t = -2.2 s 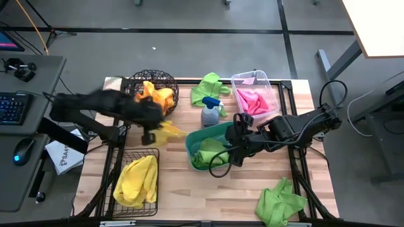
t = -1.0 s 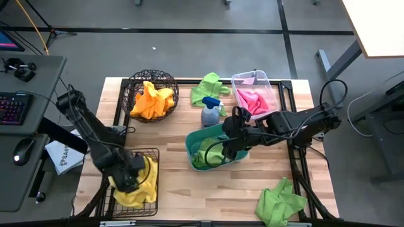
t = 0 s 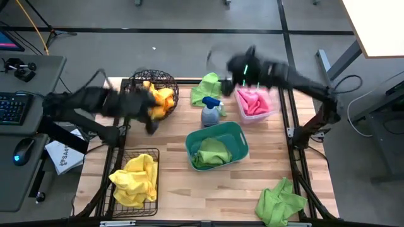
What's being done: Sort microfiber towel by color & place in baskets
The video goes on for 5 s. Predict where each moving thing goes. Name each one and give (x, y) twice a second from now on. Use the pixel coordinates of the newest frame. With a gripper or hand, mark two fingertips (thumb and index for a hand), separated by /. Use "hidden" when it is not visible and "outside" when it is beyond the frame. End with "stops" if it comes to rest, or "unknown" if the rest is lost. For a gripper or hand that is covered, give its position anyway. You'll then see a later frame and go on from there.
light green microfiber towel: (209, 93) (209, 93) (209, 93) (209, 93) (210, 94) (215, 69) (211, 85) (211, 110) (210, 135) (211, 149) (213, 148)
robot's left gripper: (163, 109)/(167, 118) (176, 82)/(181, 87) (177, 86)/(182, 89) (177, 85)/(182, 89) (177, 86)/(182, 89) (173, 73)/(178, 78) (170, 68)/(176, 73) (178, 79)/(181, 86) (184, 99)/(185, 108) (189, 100)/(191, 109) (195, 104)/(198, 112)
robot's right gripper: (219, 82)/(227, 74) (208, 62)/(214, 60) (205, 80)/(212, 78) (212, 84)/(219, 80) (216, 85)/(217, 85) (216, 56)/(216, 56) (222, 70)/(222, 70) (216, 110)/(216, 110) (218, 147)/(218, 147) (222, 142)/(222, 142) (219, 140)/(223, 128)

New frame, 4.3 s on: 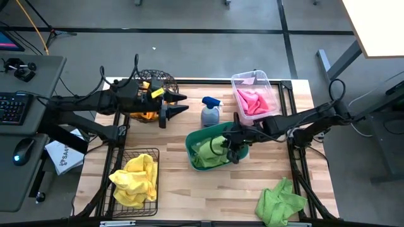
light green microfiber towel: (279, 204) (279, 204) (279, 204) (279, 204) (280, 204) (274, 196) (259, 175) (244, 163) (230, 158) (216, 153) (211, 150)
robot's left gripper: (187, 98)/(188, 106) (194, 104)/(197, 112) (195, 103)/(198, 111) (195, 101)/(198, 109) (195, 101)/(198, 110) (195, 101)/(198, 109) (195, 101)/(198, 109) (195, 101)/(198, 109) (193, 111)/(195, 120) (192, 120)/(193, 128) (191, 119)/(193, 128)
robot's right gripper: (221, 145)/(221, 145) (220, 142)/(223, 135) (225, 153)/(227, 140) (247, 179)/(247, 166) (273, 209)/(279, 196) (280, 213)/(286, 201) (268, 186)/(269, 186) (246, 155)/(246, 155) (221, 142)/(221, 142) (214, 150)/(214, 149) (215, 149)/(218, 144)

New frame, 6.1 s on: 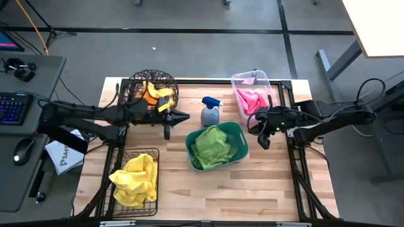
robot's left gripper: (190, 116)/(190, 116) (173, 118)/(173, 118) (167, 117)/(167, 117) (166, 115)/(166, 115) (166, 116)/(166, 116) (162, 115)/(162, 115) (153, 111)/(153, 111) (151, 111)/(151, 111) (154, 113)/(154, 113) stops
robot's right gripper: (248, 132)/(249, 132) (252, 134)/(252, 133) (253, 138)/(253, 138) (253, 139)/(253, 139) (248, 138)/(248, 138) (246, 137)/(246, 137) (246, 137)/(246, 137) (241, 138)/(241, 138) (246, 140)/(246, 140) (255, 138)/(255, 138) (253, 134)/(253, 134)

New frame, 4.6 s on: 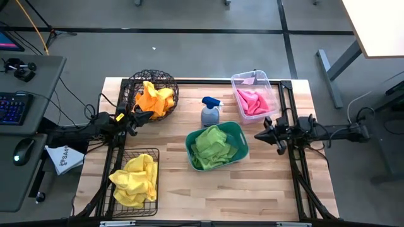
robot's left gripper: (154, 113)/(154, 113) (154, 113)/(154, 113) (154, 113)/(154, 113) (154, 113)/(154, 113) (154, 113)/(154, 113) (154, 113)/(154, 113) (154, 113)/(154, 113) (154, 113)/(154, 113) (154, 113)/(154, 113) (155, 114)/(155, 114) (158, 134)/(158, 134)

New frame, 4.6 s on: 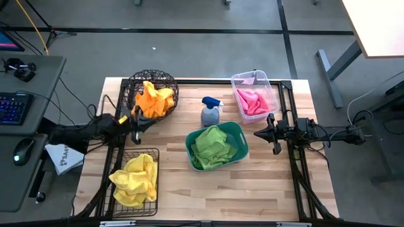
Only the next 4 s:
human hand: outside outside outside outside outside (0, 181)/(9, 172) (3, 160)/(14, 148) (5, 156)/(15, 144) (7, 156)/(16, 144)
robot's left gripper: (156, 120)/(156, 120) (158, 133)/(158, 133) stops

